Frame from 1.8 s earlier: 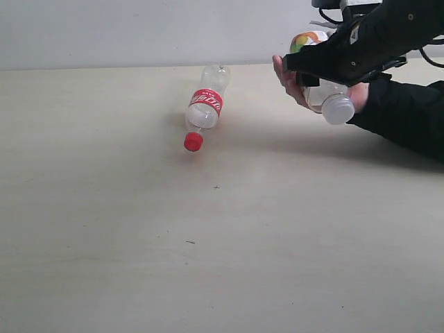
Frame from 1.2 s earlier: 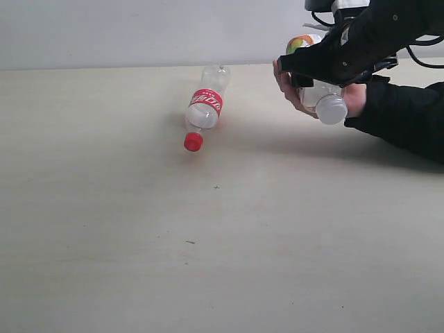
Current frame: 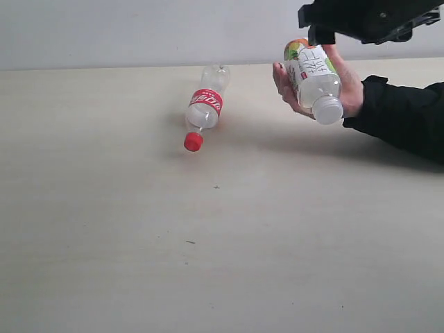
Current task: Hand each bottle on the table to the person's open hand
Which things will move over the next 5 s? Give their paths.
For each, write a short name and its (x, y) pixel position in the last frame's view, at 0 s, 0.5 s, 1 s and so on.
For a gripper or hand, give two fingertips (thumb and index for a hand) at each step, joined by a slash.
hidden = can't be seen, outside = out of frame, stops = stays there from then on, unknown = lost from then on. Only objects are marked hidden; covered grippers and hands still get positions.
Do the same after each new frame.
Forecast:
white-capped bottle with colourful label: (313, 79) (393, 11) hidden hidden hidden hidden hidden hidden hidden hidden hidden
person's hand: (324, 44)/(275, 64) (362, 1)/(312, 1) outside outside outside outside outside outside outside (295, 35)/(255, 53) (285, 48)/(248, 75)
robot's right gripper: (313, 38)/(362, 38) outside outside outside outside outside outside outside outside outside outside

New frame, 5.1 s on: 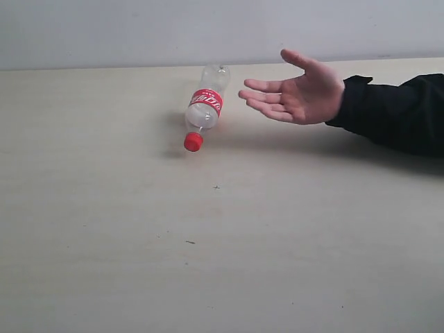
person's hand: (282, 52)/(245, 82) (282, 53)/(248, 79) (297, 54)/(256, 69) (297, 56)/(264, 67) (298, 55)/(267, 66) (297, 53)/(268, 64) (293, 54)/(273, 54) (295, 56)/(271, 57) stops
robot's right gripper: outside (341, 89)/(354, 86) (195, 42)/(196, 42) (122, 51)/(122, 51) (116, 78)/(117, 78) (172, 106)/(172, 106) (184, 56)/(209, 55) (164, 74)/(209, 79) (176, 90)/(220, 97) (180, 94)/(224, 101) (186, 97)/(228, 103)

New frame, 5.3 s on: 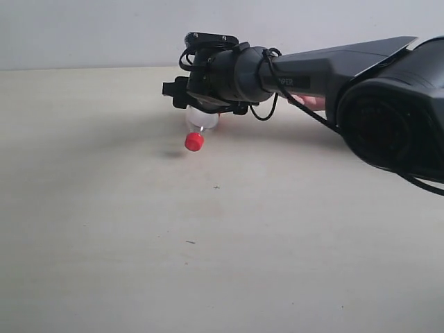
clear cola bottle with red cap: (207, 105) (207, 105) (206, 101) (188, 81) (211, 51) (308, 54) (344, 73) (326, 81) (312, 81) (308, 84) (308, 85)
person's hand: (295, 58)/(273, 58) (294, 59)/(273, 57) (294, 58)/(272, 58) (294, 59)/(270, 60) (294, 60)/(270, 61) (293, 61)/(270, 62) (293, 61)/(269, 63) (298, 59)/(270, 64) (307, 55)/(272, 63) (315, 51)/(271, 65) (322, 44)/(271, 62)
robot's right gripper: (191, 97)/(233, 104) (187, 109)/(227, 115) (197, 108)/(227, 113) (180, 91)/(213, 93) (161, 71)/(207, 67) (287, 59)/(340, 58) (315, 88)/(364, 89) (302, 115)/(340, 118) (290, 94)/(326, 97) (286, 96)/(321, 100) (287, 97)/(322, 101)

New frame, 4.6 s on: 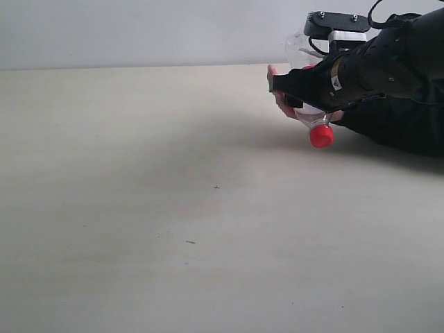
person's hand: (316, 50)/(271, 65) (323, 43)/(272, 61) (320, 39)/(278, 57) (320, 35)/(282, 51) outside outside outside outside outside outside outside
robot's right gripper: (287, 97)/(321, 101) (287, 97)/(322, 101) (282, 96)/(325, 101) (307, 49)/(358, 58) (421, 33)/(424, 33) outside outside outside outside outside outside

